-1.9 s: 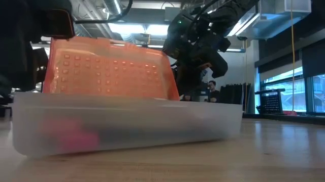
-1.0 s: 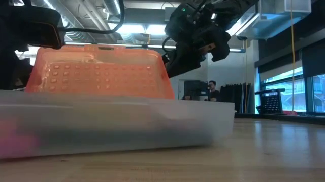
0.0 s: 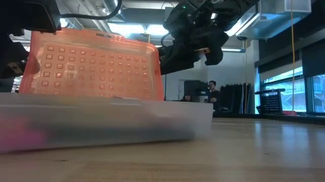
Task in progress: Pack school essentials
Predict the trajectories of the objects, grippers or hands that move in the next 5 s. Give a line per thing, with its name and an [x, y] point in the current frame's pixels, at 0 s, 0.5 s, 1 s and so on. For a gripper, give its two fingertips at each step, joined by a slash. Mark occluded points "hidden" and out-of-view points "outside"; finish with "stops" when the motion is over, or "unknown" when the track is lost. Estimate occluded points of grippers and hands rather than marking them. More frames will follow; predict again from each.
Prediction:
translucent pencil box with orange lid: [96, 98] [96, 96] [95, 96] [95, 99] [92, 101] [89, 99] [85, 105] [79, 118] [76, 123] [75, 124] [68, 122]
robot's left gripper: outside [11, 94]/outside outside [13, 91]/outside [19, 102]/[8, 100] [26, 105]/[16, 104] [32, 104]/[23, 105] [40, 102]/[33, 103] [28, 107]/[21, 109] [25, 99]/[19, 99] [27, 76]/[22, 73]
robot's right gripper: [155, 70]/[155, 70] [158, 72]/[158, 72] [157, 76]/[157, 76] [153, 80]/[153, 80] [154, 81]/[153, 81] [156, 71]/[155, 71] [157, 76]/[157, 76] [181, 92]/[180, 92] [181, 110]/[181, 110] [172, 125]/[171, 125] [157, 112]/[156, 112]

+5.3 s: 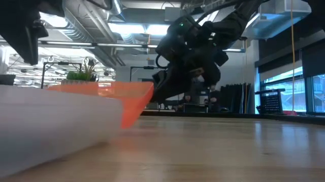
translucent pencil box with orange lid: [61, 120] [59, 112] [58, 111] [57, 108] [55, 122] stops
robot's left gripper: [34, 64]/[30, 62] [49, 59]/[46, 57] [36, 62]/[34, 62] [20, 88]/[16, 87] [25, 87]/[21, 86] outside outside outside outside outside outside
robot's right gripper: [150, 100]/[150, 100] [142, 84]/[141, 84] [139, 80]/[139, 80] [137, 76]/[136, 76] [129, 57]/[128, 57] [139, 54]/[139, 54] [135, 62]/[135, 63] [129, 90]/[129, 90] [150, 101]/[150, 101] [148, 123]/[148, 123] [133, 121]/[133, 121]

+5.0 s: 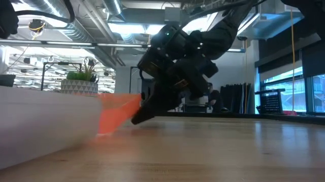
translucent pencil box with orange lid: [55, 121] [60, 107] [65, 100] [67, 92] [64, 81] [55, 104] [57, 105] [78, 108] [109, 107] [119, 107] [119, 107]
robot's left gripper: outside outside outside outside outside [4, 5]/outside outside [2, 95]/outside [99, 75]/[101, 72] [107, 30]/[107, 30] [84, 23]/[84, 23]
robot's right gripper: [133, 121]/[133, 121] [118, 98]/[118, 98] [115, 78]/[115, 78] [112, 68]/[112, 68] [96, 29]/[95, 30] [113, 52]/[112, 52] [119, 44]/[119, 44] [135, 48]/[135, 49] [172, 17]/[172, 17] [212, 15]/[212, 15] [241, 13]/[241, 13]

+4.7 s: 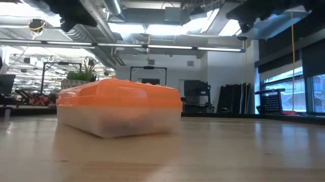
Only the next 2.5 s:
robot's left gripper: [98, 25]/[98, 24] [77, 20]/[77, 20] [73, 20]/[73, 20] [76, 47]/[76, 47] [79, 60]/[79, 60] [79, 60]/[79, 60]
robot's right gripper: [226, 16]/[226, 16] [248, 18]/[248, 18] [258, 22]/[258, 22] [253, 48]/[253, 48] stops

